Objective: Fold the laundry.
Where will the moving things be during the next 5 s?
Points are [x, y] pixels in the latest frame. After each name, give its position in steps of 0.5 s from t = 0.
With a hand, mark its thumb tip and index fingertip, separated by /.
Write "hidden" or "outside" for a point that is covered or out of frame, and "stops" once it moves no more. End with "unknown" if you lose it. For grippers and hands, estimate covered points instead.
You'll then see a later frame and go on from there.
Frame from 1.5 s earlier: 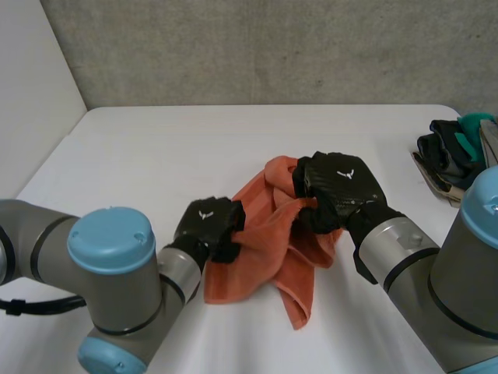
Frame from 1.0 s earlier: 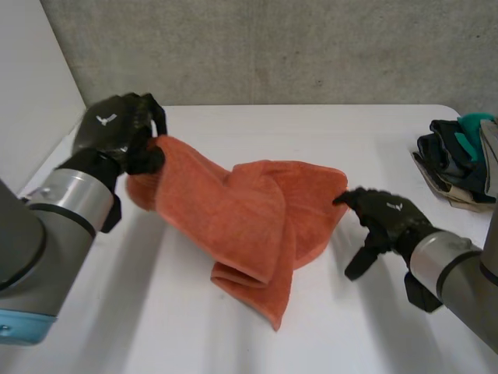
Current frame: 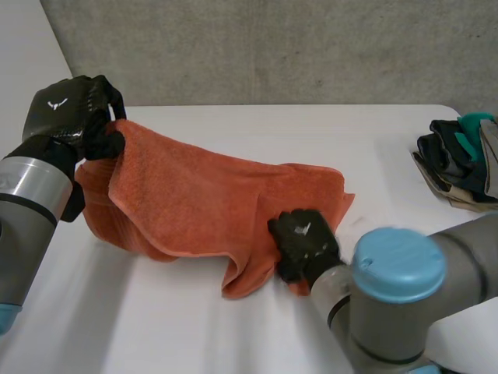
orange towel: [212, 204] [229, 183] [246, 161] [258, 157] [260, 180] [263, 203] [262, 208] stops
left robot hand: [121, 140]/[121, 118] [127, 152]/[129, 131] [133, 163]/[137, 144] [136, 179]/[142, 158] [136, 202]/[144, 174] [135, 225]/[145, 190] [128, 219]/[136, 190] [119, 206]/[124, 187] [116, 203]/[121, 188] [117, 206]/[122, 191] [118, 210]/[123, 195]
right robot hand: [283, 273]/[273, 231] [322, 239]/[308, 199] [361, 206]/[344, 168] [383, 198]/[363, 159] [381, 231]/[358, 181] [378, 264]/[353, 204] [384, 271]/[357, 213] [391, 273]/[363, 218] [395, 268]/[368, 220] [395, 259]/[372, 220] [395, 250]/[376, 220]

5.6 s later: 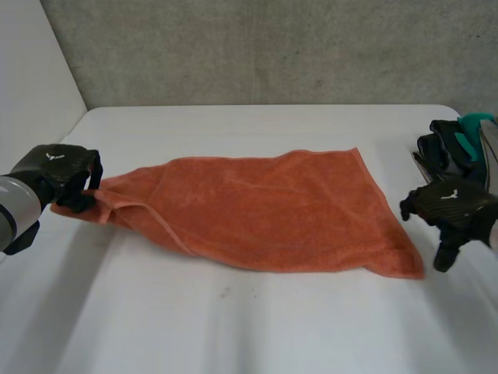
orange towel: [253, 212] [253, 212] [258, 213] [258, 163] [257, 160] [257, 213] [256, 240] [256, 228] [255, 223] stops
left robot hand: [91, 203]/[94, 187] [103, 195]/[106, 181] [96, 214]/[101, 197] [92, 144]/[99, 127] [88, 145]/[96, 128] [79, 239]/[91, 217] [87, 276]/[100, 245] [119, 230]/[132, 180] [122, 203]/[135, 149] [105, 188]/[119, 140] [109, 197]/[122, 136]
right robot hand: [441, 266]/[405, 213] [377, 276]/[361, 245] [423, 252]/[405, 232] [442, 138]/[424, 113] [441, 126]/[418, 95] [454, 225]/[417, 190] [445, 260]/[405, 220] [400, 198]/[375, 152] [393, 204]/[372, 151] [411, 256]/[386, 195] [413, 257]/[392, 206]

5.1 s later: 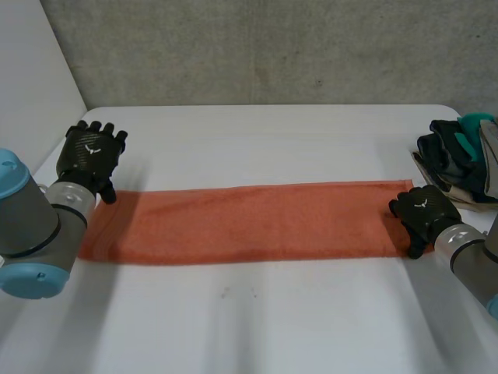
orange towel: [255, 223] [249, 226] [242, 229] [239, 232] [238, 234] [237, 231] [254, 235] [276, 242] [258, 248] stops
left robot hand: [111, 199]/[124, 136] [99, 195]/[109, 126] [87, 190]/[94, 115] [131, 192]/[144, 117] [218, 238]/[244, 172] [173, 216]/[190, 154] [158, 206]/[174, 140] [159, 205]/[177, 135] [177, 206]/[189, 132] [224, 277]/[233, 210] [216, 206]/[248, 133]
right robot hand: [413, 254]/[393, 206] [323, 251]/[295, 208] [232, 248]/[197, 210] [239, 240]/[201, 188] [296, 272]/[266, 215] [308, 276]/[282, 231] [304, 259]/[278, 217] [300, 240]/[272, 199] [261, 258]/[225, 190] [284, 269]/[263, 209] [295, 259]/[266, 188]

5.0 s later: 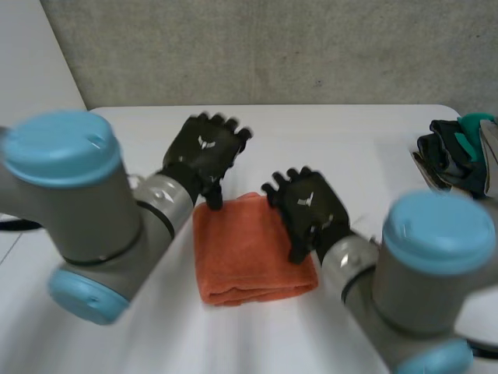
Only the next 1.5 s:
orange towel: [255, 249] [255, 249] [251, 243] [246, 228]
left robot hand: [216, 206]/[248, 133] [249, 234]/[297, 159] [245, 233]/[296, 161] [242, 228]/[295, 157]
right robot hand: [295, 259]/[266, 188] [272, 304]/[239, 239] [267, 291]/[234, 233] [255, 269]/[230, 224]

